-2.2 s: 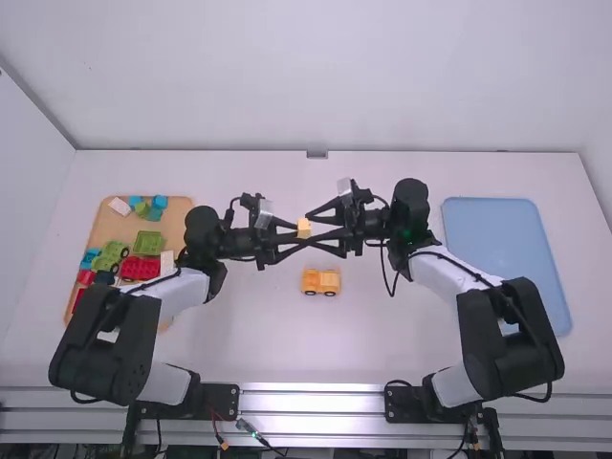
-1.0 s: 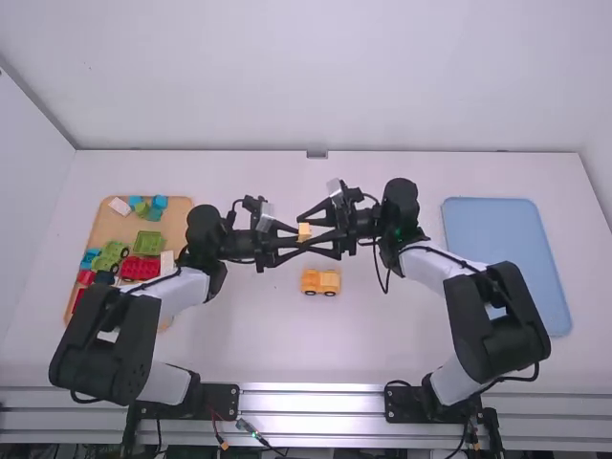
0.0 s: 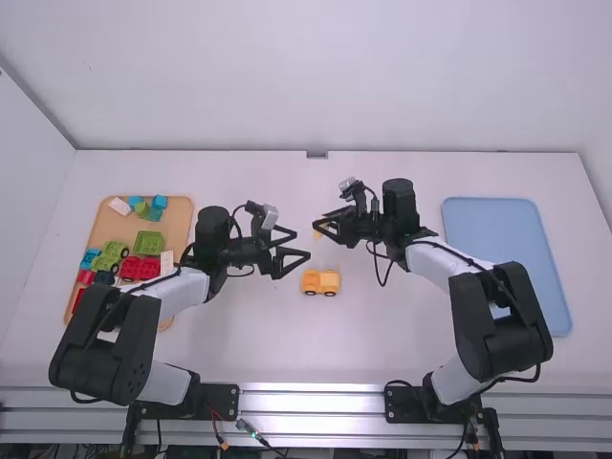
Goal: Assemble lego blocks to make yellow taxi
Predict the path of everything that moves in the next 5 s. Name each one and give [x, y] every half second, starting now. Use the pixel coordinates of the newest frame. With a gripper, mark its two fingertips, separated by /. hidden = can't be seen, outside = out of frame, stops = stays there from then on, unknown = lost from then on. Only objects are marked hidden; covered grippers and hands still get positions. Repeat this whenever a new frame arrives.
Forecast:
small yellow lego block: [320, 230] [315, 244] hidden hidden hidden hidden hidden [280, 282] stops
robot's left gripper: [298, 232]/[310, 254] [240, 243]/[269, 243] [159, 243]/[194, 224] [138, 252]/[170, 228] [132, 257]/[166, 232] [132, 258]/[165, 234] [131, 258]/[164, 232] [131, 257]/[163, 230] [166, 226]/[202, 221] [261, 228]/[280, 260] [279, 257]/[280, 293]
robot's right gripper: [312, 224]/[317, 219] [309, 236]/[316, 229] [285, 263]/[288, 253] [269, 287]/[269, 277] [275, 283]/[276, 273] [275, 286]/[276, 274] [278, 295]/[281, 261] [276, 263]/[282, 226] [325, 233]/[346, 200] [369, 241]/[395, 214] [374, 262]/[389, 228]

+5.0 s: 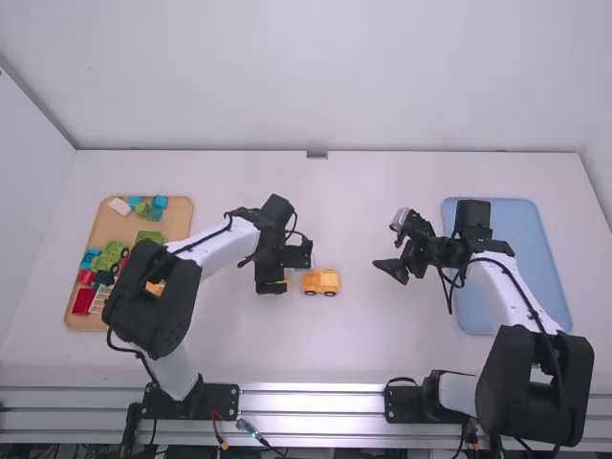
robot's left gripper: [279, 257]/[280, 293] [280, 263]/[281, 296] [279, 270]/[280, 299] [280, 274]/[282, 291] [277, 276]/[280, 286] [271, 273]/[282, 273] [271, 296]/[276, 286] [272, 288]/[273, 278] [270, 299]/[273, 264] [259, 258]/[285, 231] [256, 224]/[279, 254]

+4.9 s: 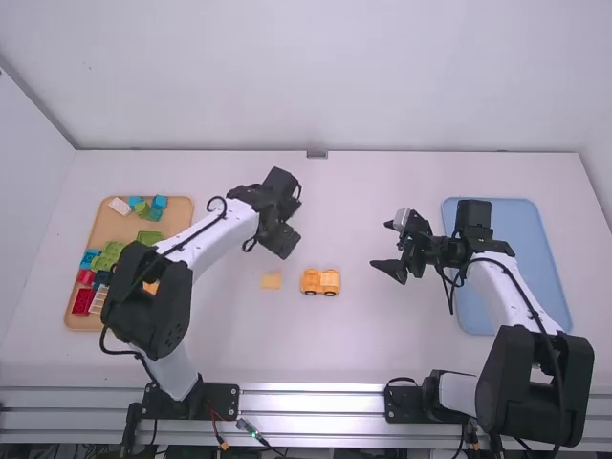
robot's left gripper: [255, 224]/[285, 246] [272, 253]/[264, 288] [277, 265]/[264, 303] [278, 255]/[272, 293] [275, 257]/[275, 294] [276, 268]/[274, 303] [276, 276]/[275, 291] [276, 275]/[275, 289] [276, 276]/[276, 286] stops
robot's right gripper: [371, 262]/[384, 225] [371, 261]/[384, 224] [371, 261]/[384, 224] [364, 267]/[373, 228] [329, 291]/[333, 250] [326, 300]/[332, 263] [327, 302]/[331, 267] [324, 304]/[328, 270] [326, 302]/[330, 269] [328, 301]/[332, 267] [326, 297]/[330, 264]

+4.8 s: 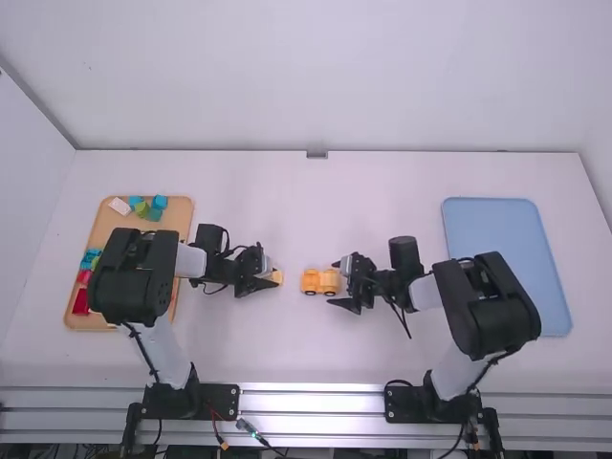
small yellow lego block: [274, 277] [280, 274] [295, 275] [305, 276] [309, 278] stops
robot's left gripper: [277, 273]/[278, 283] [279, 268]/[280, 278] [305, 273]/[305, 284] [310, 271]/[309, 282] [316, 274]/[315, 285] [314, 275]/[313, 286] [316, 276]/[315, 287] [318, 256]/[318, 287] [314, 267]/[315, 292] [315, 274]/[315, 285] [316, 270]/[314, 296]
robot's right gripper: [328, 300]/[332, 266] [322, 297]/[325, 263] [319, 297]/[321, 265] [319, 293]/[321, 271] stops

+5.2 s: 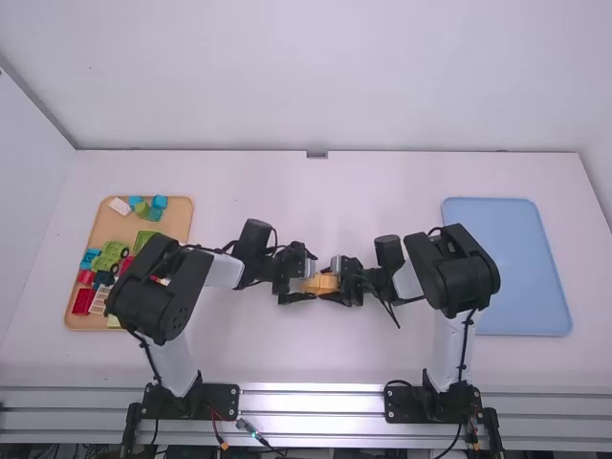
robot's left gripper: [317, 259]/[317, 297] [308, 264]/[308, 265] [312, 274]/[312, 274] [315, 275]/[315, 275] [316, 278]/[316, 278] [317, 276]/[317, 276] [311, 209]/[322, 242] [256, 208]/[283, 218] [184, 243]/[216, 225] [150, 264]/[178, 237] [129, 301]/[144, 271]
robot's right gripper: [320, 294]/[321, 273] [320, 294]/[321, 273] [320, 294]/[321, 273] [320, 293]/[322, 272] [321, 293]/[323, 272] [321, 293]/[323, 272] [321, 294]/[323, 270] [327, 298]/[336, 266] [346, 288]/[358, 252] [344, 276]/[358, 239] [344, 274]/[358, 237]

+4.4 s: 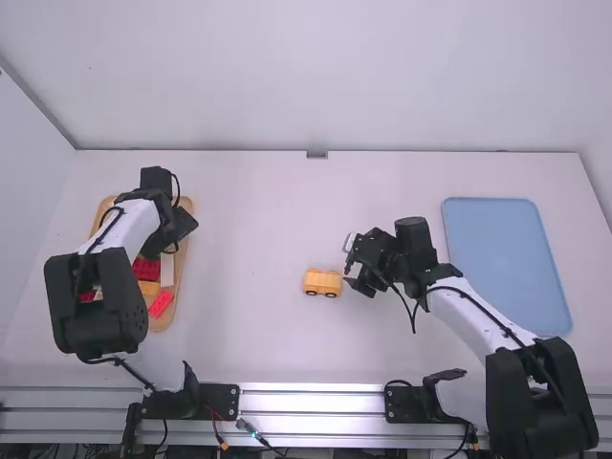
robot's left gripper: [155, 253]/[184, 230] [127, 299]/[143, 269] [136, 303]/[146, 281] [142, 296]/[154, 276] [144, 299]/[154, 280] [144, 299]/[151, 285] [140, 297]/[149, 282] [138, 297]/[153, 275] [139, 294]/[150, 276] [141, 306]/[159, 278] [146, 299]/[157, 284]

